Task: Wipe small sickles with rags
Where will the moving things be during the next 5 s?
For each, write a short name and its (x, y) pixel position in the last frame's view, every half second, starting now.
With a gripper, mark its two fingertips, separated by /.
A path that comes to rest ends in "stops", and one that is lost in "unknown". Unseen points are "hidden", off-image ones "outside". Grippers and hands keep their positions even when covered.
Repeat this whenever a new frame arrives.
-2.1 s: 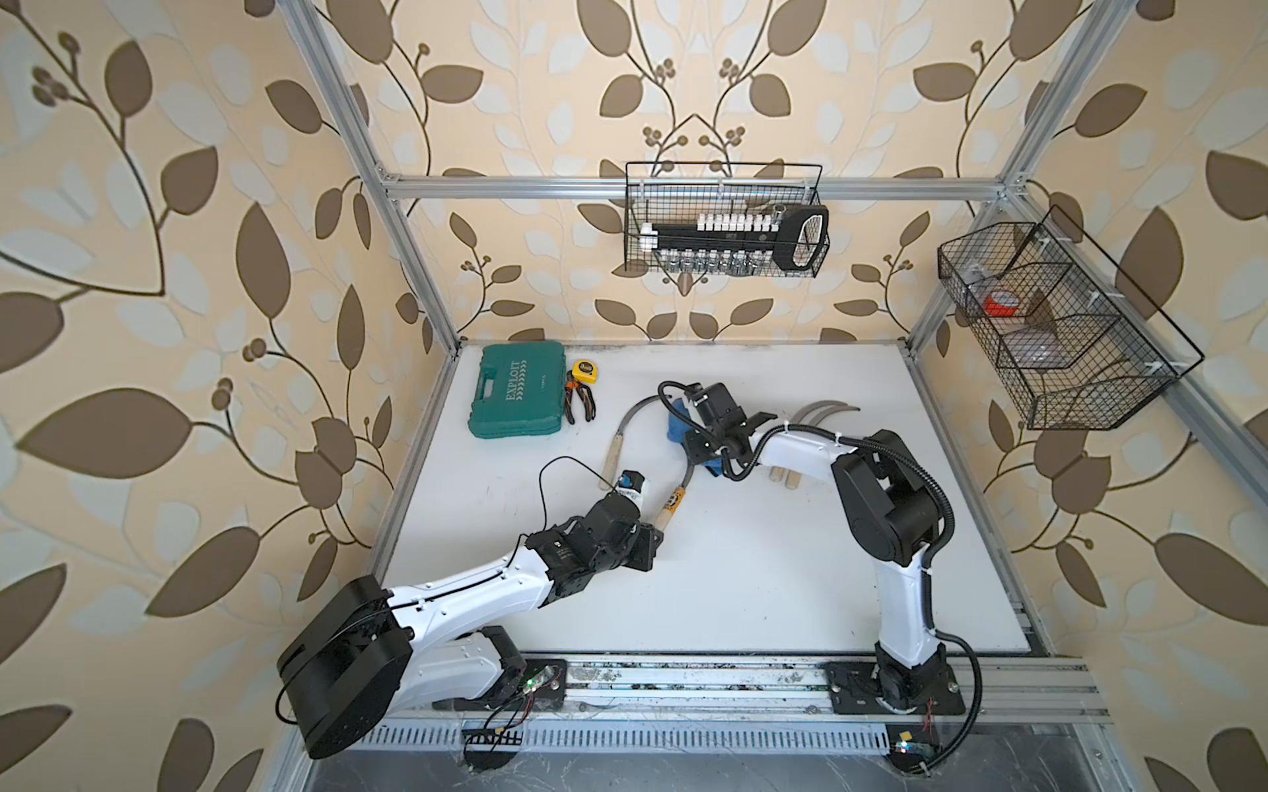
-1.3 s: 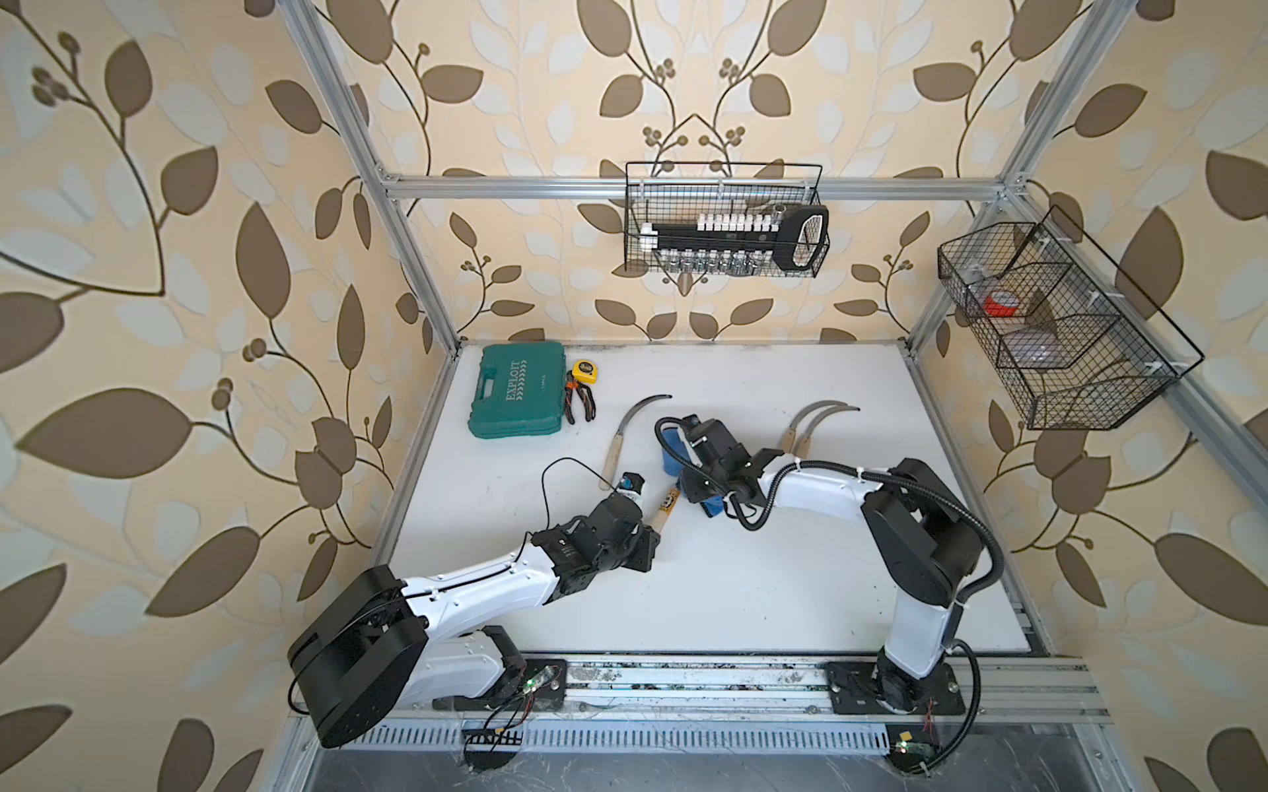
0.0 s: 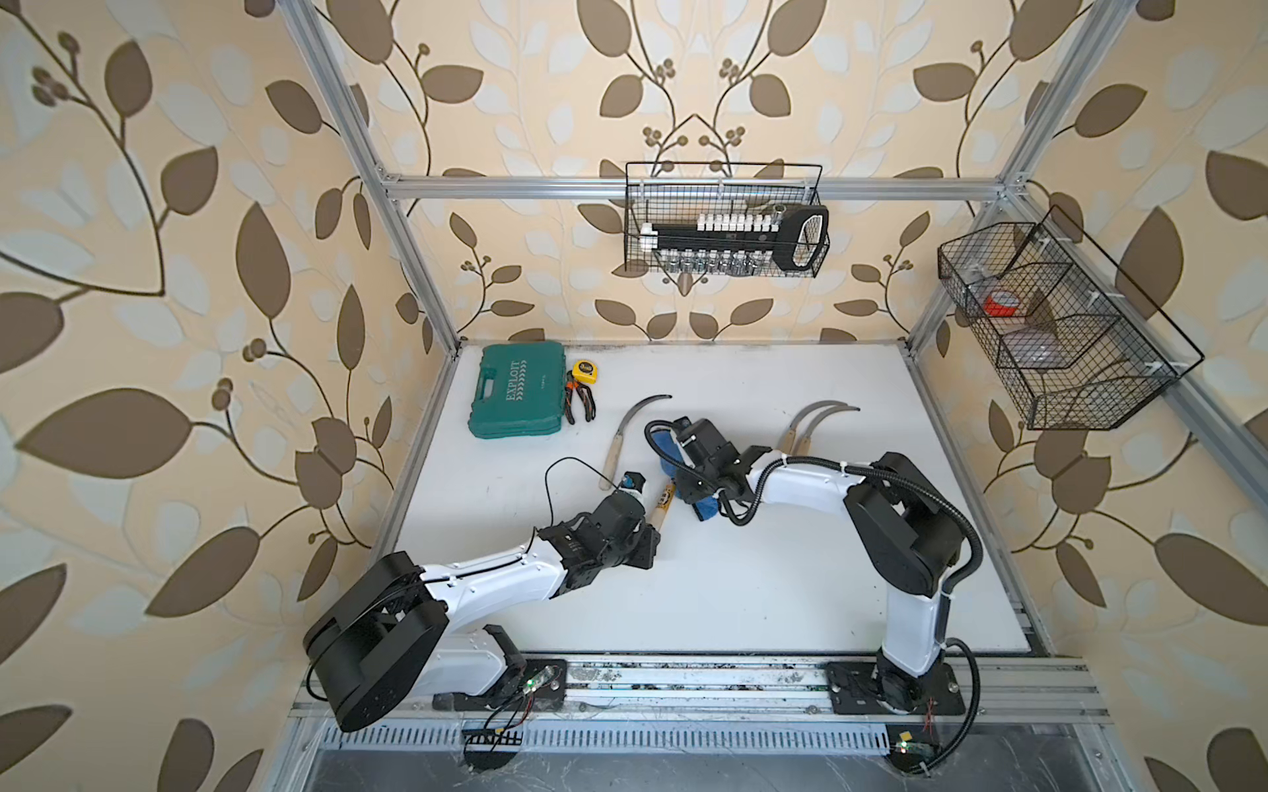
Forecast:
small sickle with yellow-labelled wooden handle: (670, 487) (680, 483) (672, 487) (685, 476) (699, 465) (677, 452) (648, 438) (645, 424) (649, 409) stops
blue rag: (685, 473) (685, 438) (684, 463) (709, 479) (734, 494) (712, 484) (678, 468) (676, 482) (682, 503) stops
robot's left gripper: (647, 537)/(658, 539) (654, 539)/(665, 541) (648, 542)/(659, 544) (653, 530)/(664, 532) (663, 492)/(674, 493) (666, 505)/(676, 506) (668, 517)/(677, 518) (663, 495)/(672, 496) (671, 479)/(680, 481) stops
robot's right gripper: (685, 477)/(690, 476) (691, 434)/(695, 433) (688, 466)/(691, 464) (721, 450)/(725, 449) (746, 495)/(751, 494) (699, 468)/(703, 467) (668, 470)/(672, 468) (693, 459)/(697, 458) (676, 496)/(680, 494) stops

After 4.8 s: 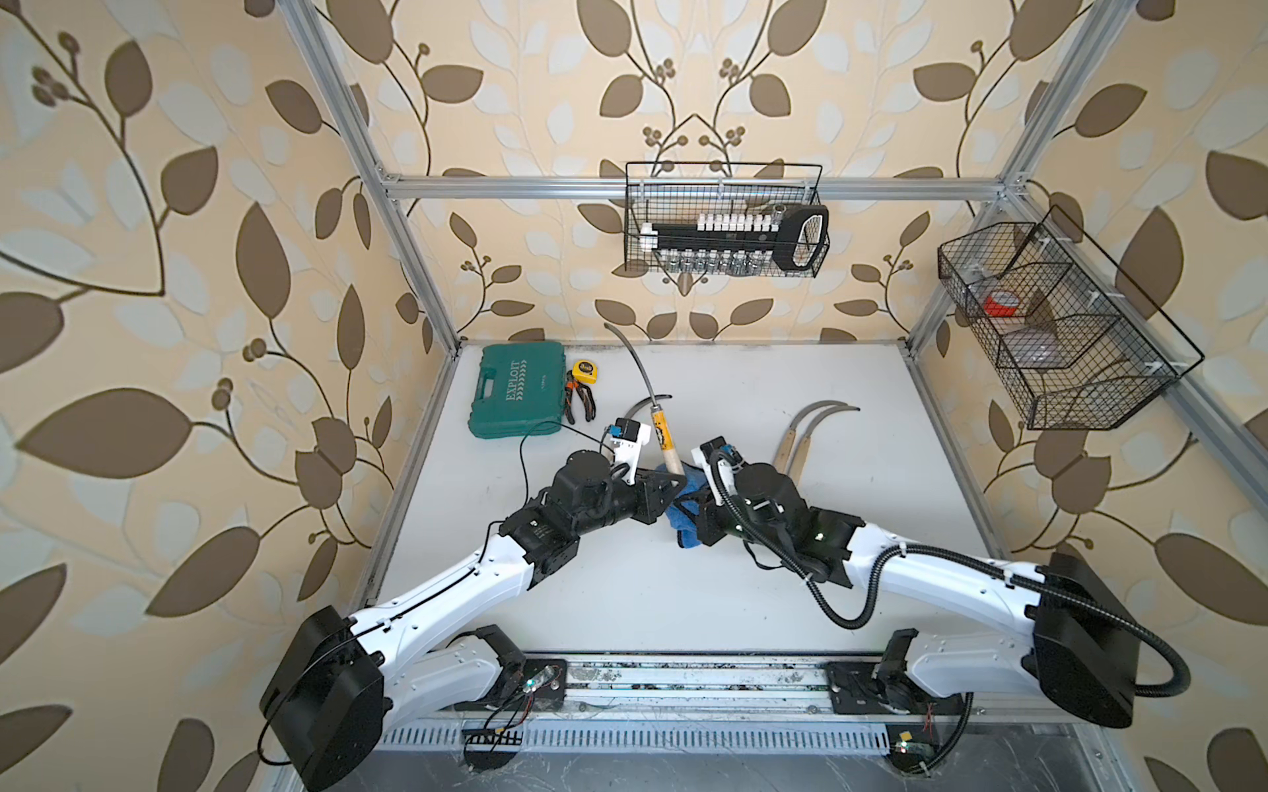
small sickle with yellow-labelled wooden handle: (650, 404) (650, 404) (648, 402) (657, 415) (669, 431) (675, 430) (680, 433) (686, 435) (691, 437) (697, 449) (707, 459)
blue rag: (688, 507) (691, 507) (691, 503) (700, 491) (694, 475) (690, 450) (691, 457) (699, 468) (709, 480) (709, 453) (707, 422)
robot's left gripper: (675, 478)/(683, 480) (673, 480)/(682, 482) (671, 479)/(679, 481) (673, 492)/(681, 495) (679, 509)/(688, 512) (688, 507)/(696, 510) (691, 514)/(700, 517) (694, 513)/(702, 517) (693, 515)/(701, 519) (690, 528)/(700, 532) (697, 538)/(707, 543)
robot's right gripper: (677, 499)/(680, 497) (681, 501)/(685, 498) (682, 496)/(685, 494) (709, 470)/(712, 469) (687, 482)/(690, 481) (686, 443)/(689, 442) (691, 479)/(694, 478) (691, 441)/(694, 440) (705, 478)/(708, 477) (707, 445)/(710, 444) (706, 416)/(709, 416)

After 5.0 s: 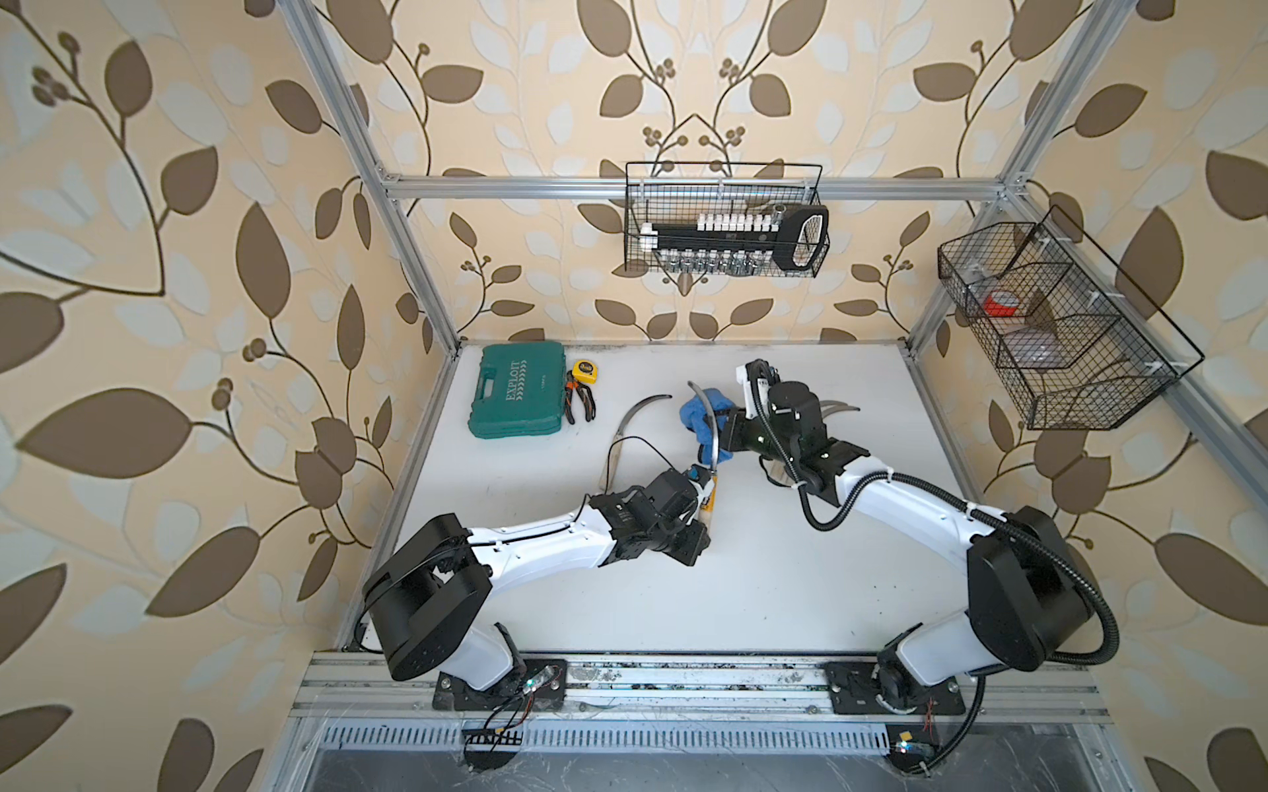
blue rag: (707, 422) (701, 409) (707, 413) (717, 423) (689, 394) (702, 429) (714, 443) (716, 418) (718, 396) (723, 398) (751, 415)
robot's right gripper: (706, 416)/(709, 416) (696, 399)/(700, 399) (710, 455)/(713, 454) (716, 423)/(719, 423) (692, 390)/(695, 391) (701, 423)/(704, 422) (711, 450)/(714, 449) (696, 402)/(699, 402) (723, 383)/(726, 384) (722, 384)/(743, 390) (753, 374)/(794, 389)

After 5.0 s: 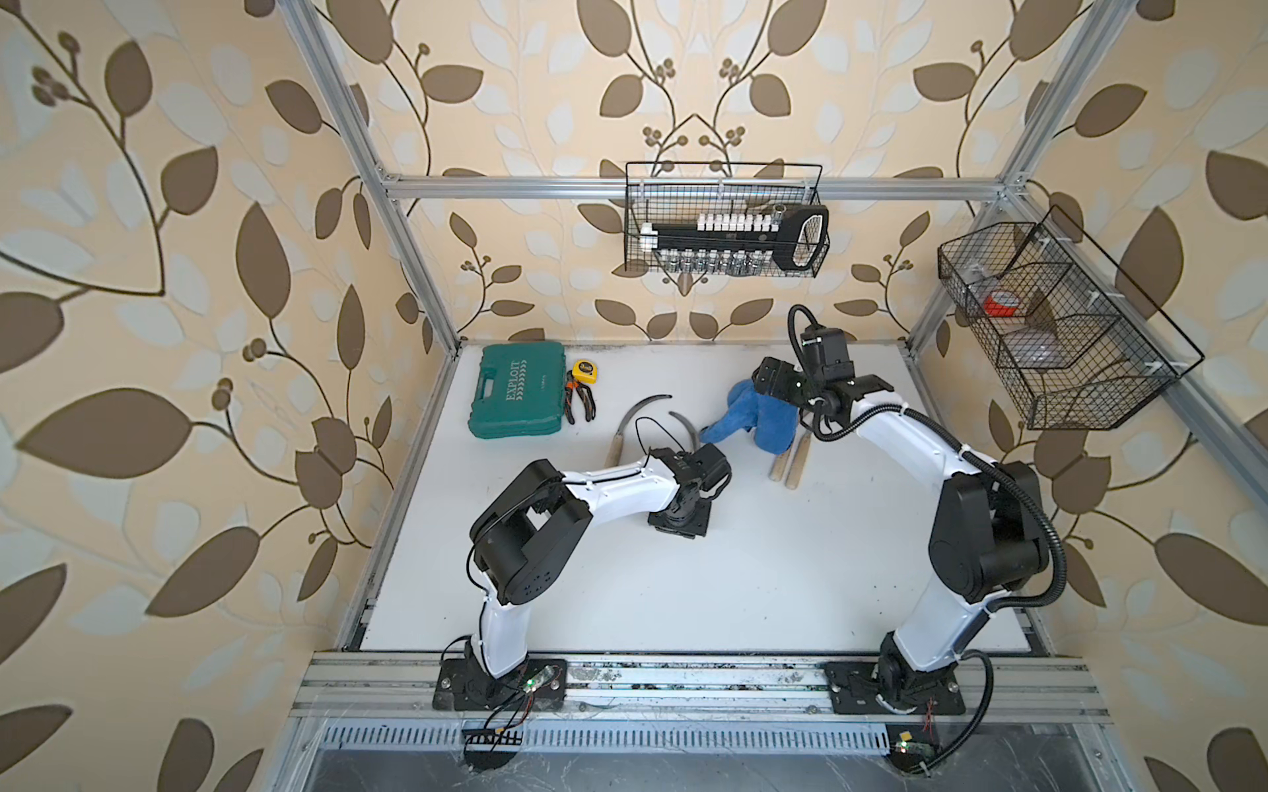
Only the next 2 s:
robot's left gripper: (678, 529)/(689, 531) (670, 529)/(689, 532) (634, 492)/(680, 493) (539, 476)/(596, 472) (515, 480)/(565, 482)
robot's right gripper: (754, 375)/(795, 390) (744, 373)/(785, 383) (741, 323)/(782, 332) (823, 394)/(869, 408) (850, 457)/(899, 472)

